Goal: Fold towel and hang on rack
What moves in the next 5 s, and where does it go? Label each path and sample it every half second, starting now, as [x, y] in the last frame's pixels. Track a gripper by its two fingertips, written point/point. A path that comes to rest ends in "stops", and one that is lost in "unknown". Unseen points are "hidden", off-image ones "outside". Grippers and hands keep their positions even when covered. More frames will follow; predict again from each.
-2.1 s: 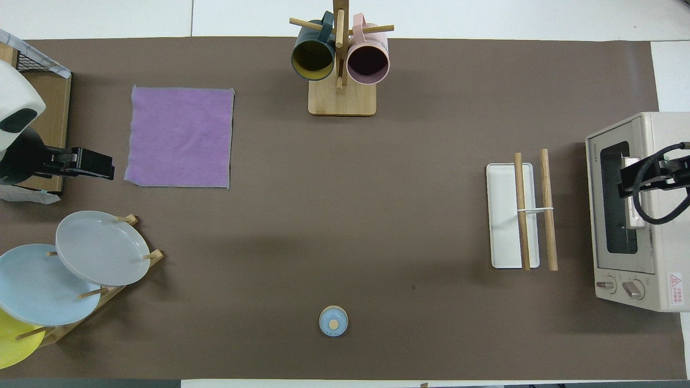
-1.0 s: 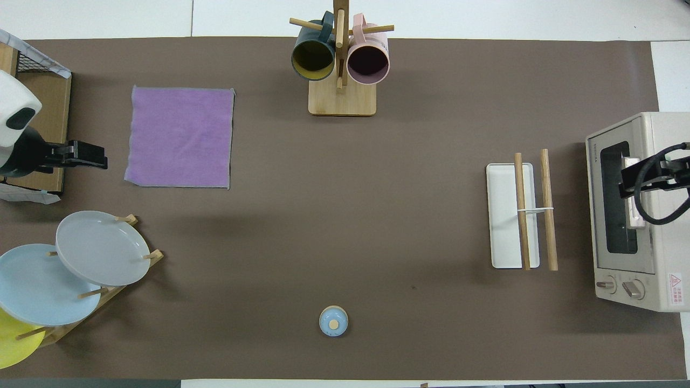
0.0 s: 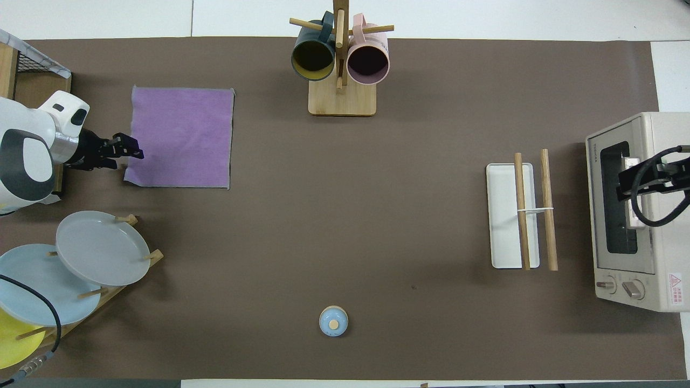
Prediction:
purple and grey towel: [181, 137] [181, 137] [181, 137] [181, 137] [189, 141] [211, 151] [221, 152] stops
robot's left gripper: [139, 154]/[114, 164] [135, 166]/[115, 176] [133, 169]/[122, 175] [129, 173]/[129, 173] [129, 159]/[128, 159] [224, 190]/[224, 190] [237, 186]/[236, 186] [253, 176]/[251, 176] [239, 167]/[207, 173] [223, 175]/[195, 192] [225, 178]/[205, 195]

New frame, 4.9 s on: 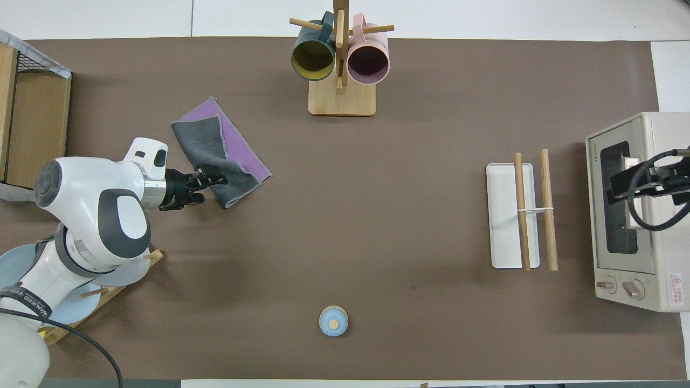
purple and grey towel: [221, 153] [221, 153] [222, 152] [221, 151] [221, 151] [241, 166] [293, 183] [320, 196] [335, 203] [336, 203] [332, 208]
robot's left gripper: [223, 178]/[201, 196] [226, 180]/[212, 191] [224, 185]/[223, 186] [219, 180]/[218, 180] [209, 165]/[209, 165] [226, 145]/[226, 146] [294, 167]/[294, 168] [330, 190]/[330, 191] stops
robot's right gripper: [673, 198]/[612, 198] [673, 198]/[612, 198] [672, 198]/[611, 198] [657, 200]/[599, 196] [612, 200]/[563, 172] [531, 197]/[506, 148] [430, 192]/[425, 130] [367, 210]/[366, 150] [363, 222]/[360, 165] [364, 229]/[356, 178] [354, 210]/[352, 201]

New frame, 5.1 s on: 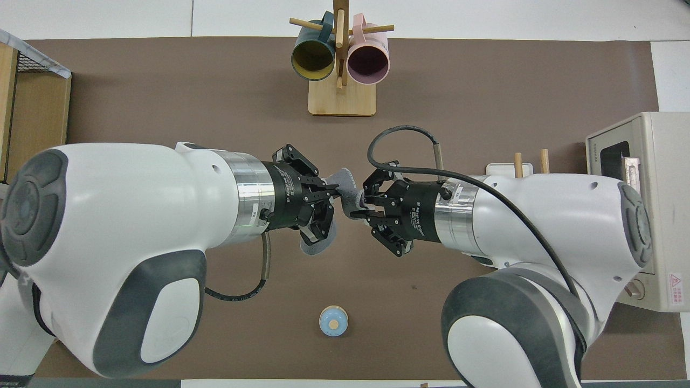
purple and grey towel: [331, 209] [334, 211] [404, 226] [509, 224] [546, 218] [546, 218] [535, 219] [528, 220] stops
robot's left gripper: [334, 190]/[334, 191] [331, 185]/[335, 196] [293, 147]/[296, 205] [172, 126]/[148, 172] [99, 145]/[46, 165] [105, 176]/[49, 182] [98, 174]/[37, 176] [91, 173]/[29, 177] stops
robot's right gripper: [353, 207]/[353, 206] [354, 218]/[354, 217] [467, 224]/[466, 224] [566, 214]/[564, 214] [596, 202]/[595, 202] [601, 202]/[600, 203] [628, 200]/[595, 208] [674, 196]/[616, 206] outside/[639, 193] [688, 187]/[627, 191] outside/[637, 190]

